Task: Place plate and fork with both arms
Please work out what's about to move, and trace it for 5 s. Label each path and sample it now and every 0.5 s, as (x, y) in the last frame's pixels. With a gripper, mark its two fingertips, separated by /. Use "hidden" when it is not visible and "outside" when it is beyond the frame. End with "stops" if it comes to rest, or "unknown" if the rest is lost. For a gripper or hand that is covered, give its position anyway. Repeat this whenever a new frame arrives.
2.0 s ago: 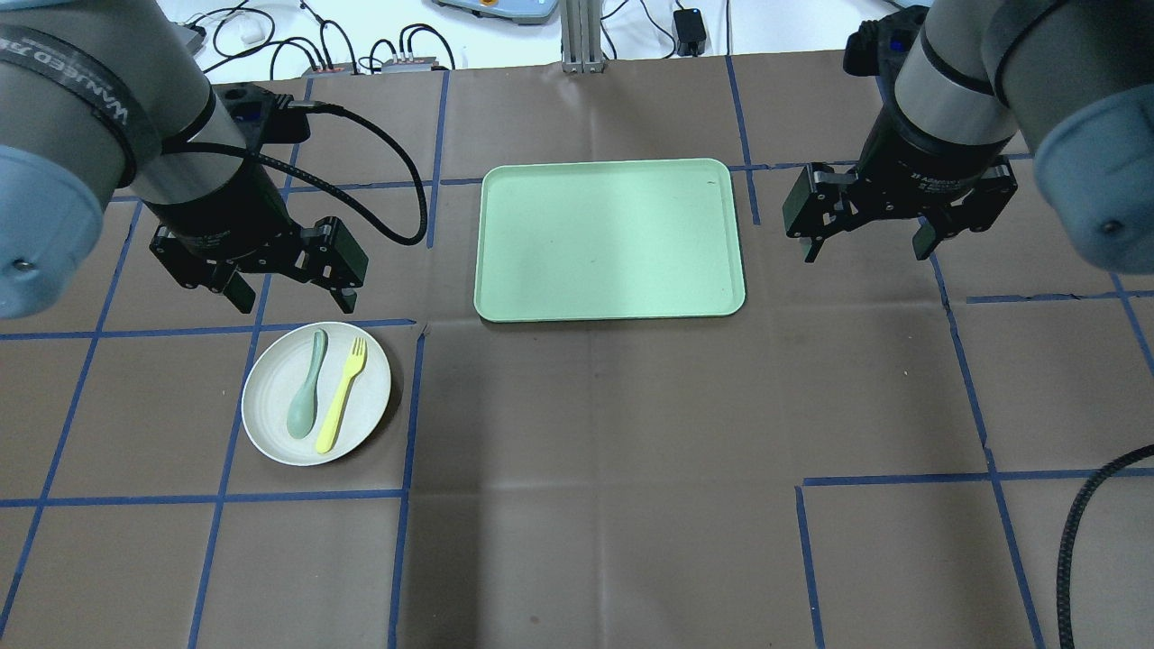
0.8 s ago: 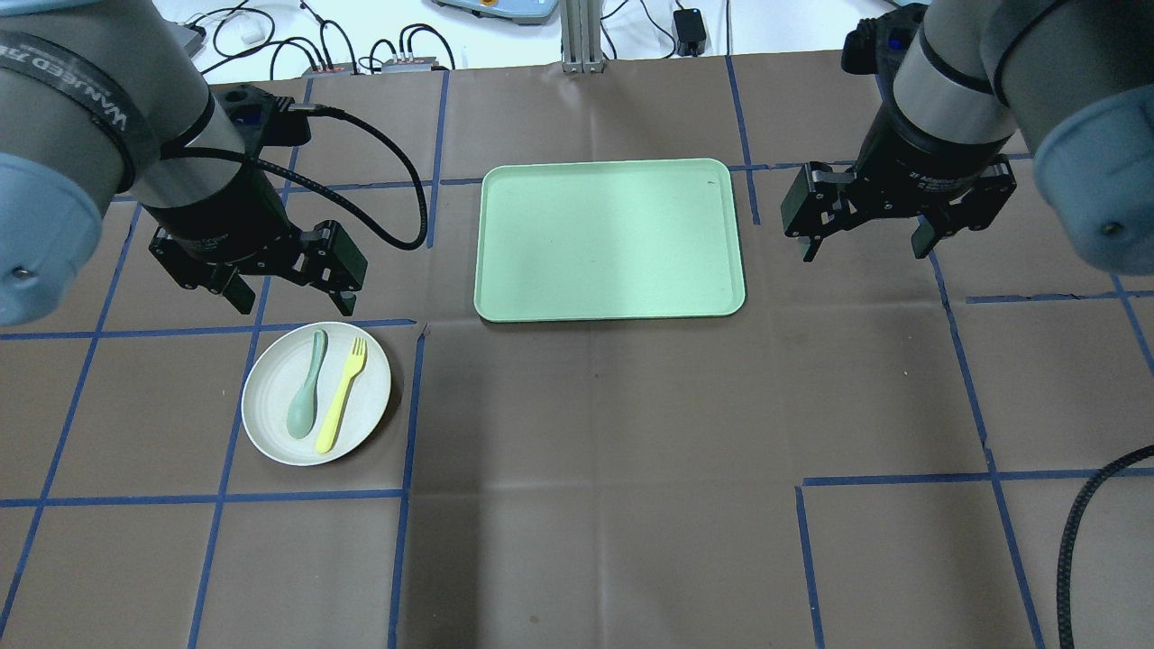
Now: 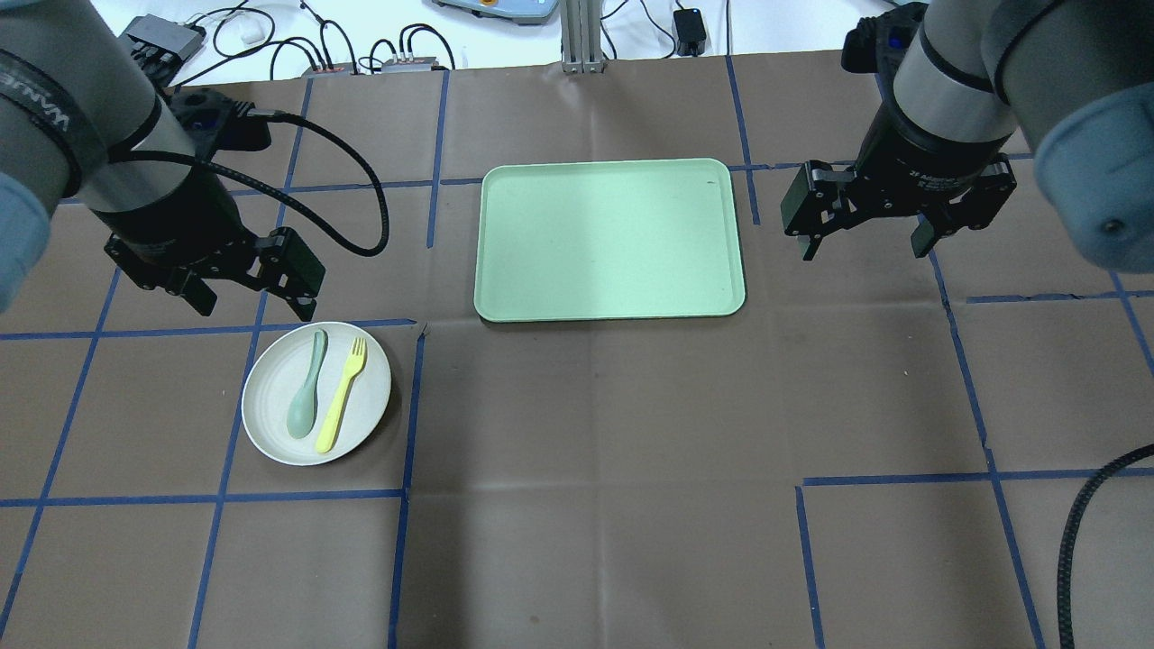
white round plate: (316, 393) (316, 393) (316, 393) (316, 393) (316, 393) (316, 393) (316, 393) (318, 392) (324, 389) (338, 377) (373, 336)
yellow plastic fork: (343, 393) (343, 393) (343, 393) (343, 393) (343, 393) (343, 393) (343, 393) (345, 392) (350, 391) (363, 378) (398, 338)
pale green spoon: (307, 386) (307, 386) (307, 386) (307, 386) (307, 386) (307, 386) (307, 386) (309, 385) (314, 383) (327, 372) (361, 333)
robot's left gripper: (219, 307)/(310, 311) (161, 359)/(242, 357) (161, 382)/(234, 372) (186, 373)/(248, 357) (198, 378)/(255, 365) (218, 393)/(269, 383) (226, 397)/(268, 390) (240, 399)/(263, 395) (255, 397)/(261, 396) (260, 388)/(262, 387) (279, 361)/(281, 360)
robot's right gripper: (810, 250)/(912, 248) (810, 243)/(911, 241) (802, 229)/(901, 227) stops

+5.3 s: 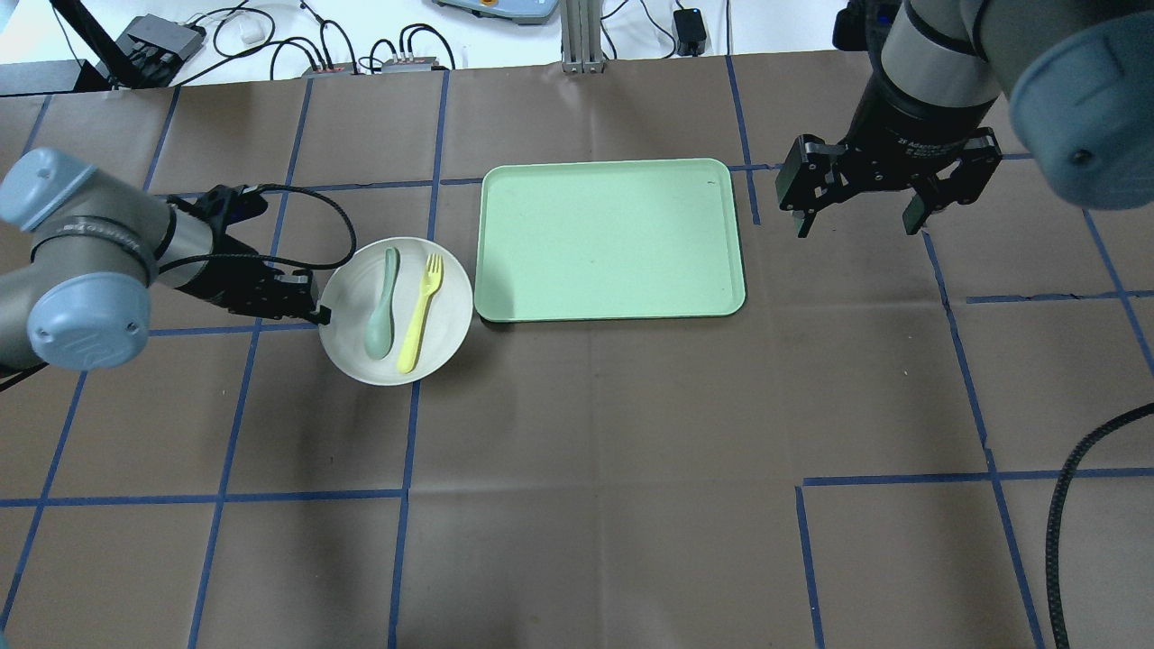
white round plate: (395, 310) (493, 258) (556, 231) (581, 222) (591, 217) stops
yellow plastic fork: (420, 312) (515, 262) (576, 235) (600, 227) (610, 222) stops
pale green spoon: (382, 308) (478, 255) (539, 229) (564, 221) (574, 217) stops
robot's left gripper: (322, 319)/(324, 318) (420, 255)/(422, 255) (490, 229)/(492, 229) (509, 221)/(511, 220) (521, 216)/(523, 216) (523, 218)/(530, 217) (494, 210)/(537, 200) (393, 202)/(467, 194) (287, 262)/(382, 256) (228, 316)/(325, 315) (229, 321)/(322, 321)
robot's right gripper: (805, 228)/(904, 227) (805, 228)/(904, 226) (805, 228)/(904, 225) (804, 228)/(903, 226) (803, 223)/(902, 220) (802, 221)/(902, 218) (799, 224)/(897, 221) (796, 221)/(893, 218) (780, 193)/(873, 191) (723, 160)/(809, 161) (627, 155)/(702, 159)

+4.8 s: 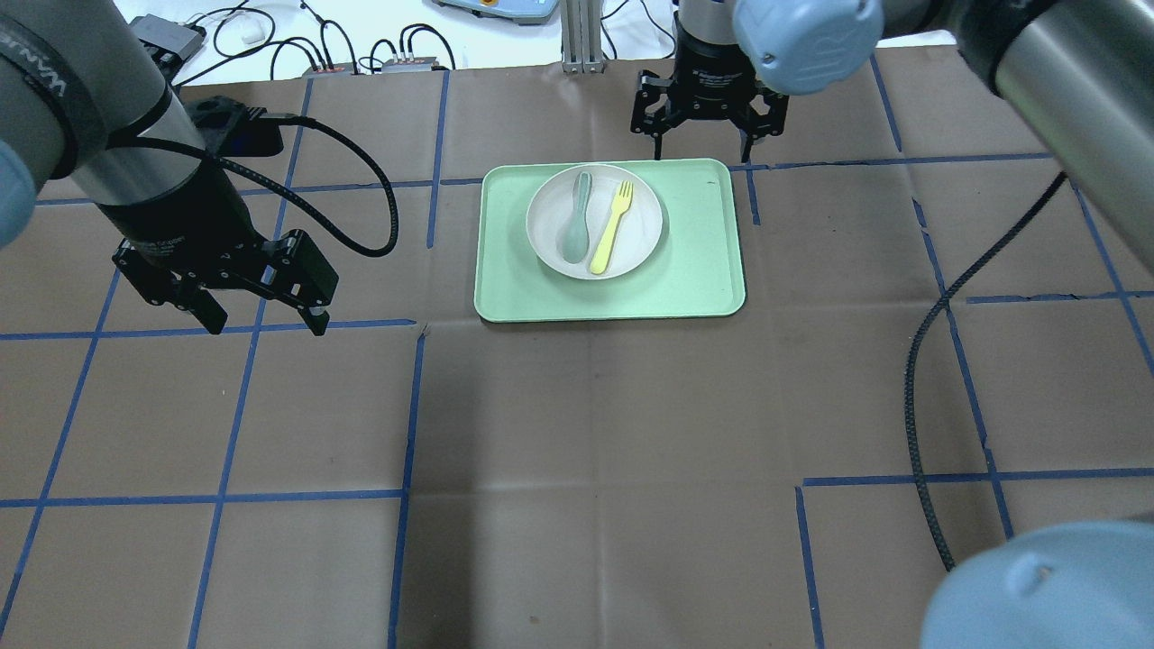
yellow plastic fork: (611, 225) (611, 225) (611, 225) (611, 225) (611, 225) (611, 225) (611, 225) (611, 225) (609, 227) (608, 219) (617, 201)
robot's left gripper: (224, 327)/(318, 327) (237, 314)/(329, 316) (254, 310)/(345, 316) (254, 316)/(346, 321) (254, 317)/(346, 323) (254, 317)/(345, 323) (253, 317)/(345, 323) (253, 318)/(345, 324) (251, 311)/(344, 316) (247, 281)/(341, 286) (246, 278)/(340, 283)
robot's right gripper: (668, 153)/(748, 155) (593, 166)/(663, 171) (584, 190)/(648, 195) (595, 211)/(650, 215) (600, 219)/(641, 222) (603, 221)/(634, 224) (604, 225)/(634, 227) (608, 226)/(629, 228) (611, 226)/(623, 227) (609, 219)/(619, 220) (614, 198)/(624, 199)

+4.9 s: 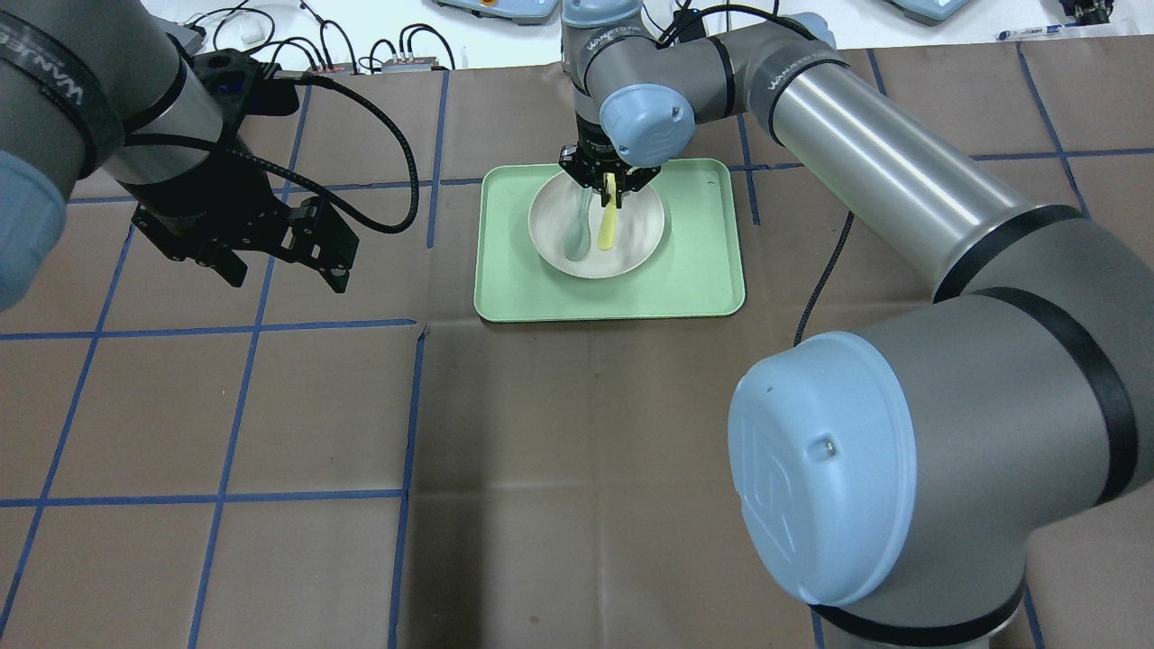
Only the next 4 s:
yellow plastic fork: (609, 202) (649, 195) (689, 211) (700, 222) stops
robot's right gripper: (611, 201)/(622, 202) (649, 195)/(660, 195) (697, 217)/(707, 217) (701, 224)/(711, 223) (692, 211)/(739, 209) (721, 188)/(791, 182) (789, 192)/(875, 185) (815, 240)/(914, 235) (812, 264)/(910, 260)

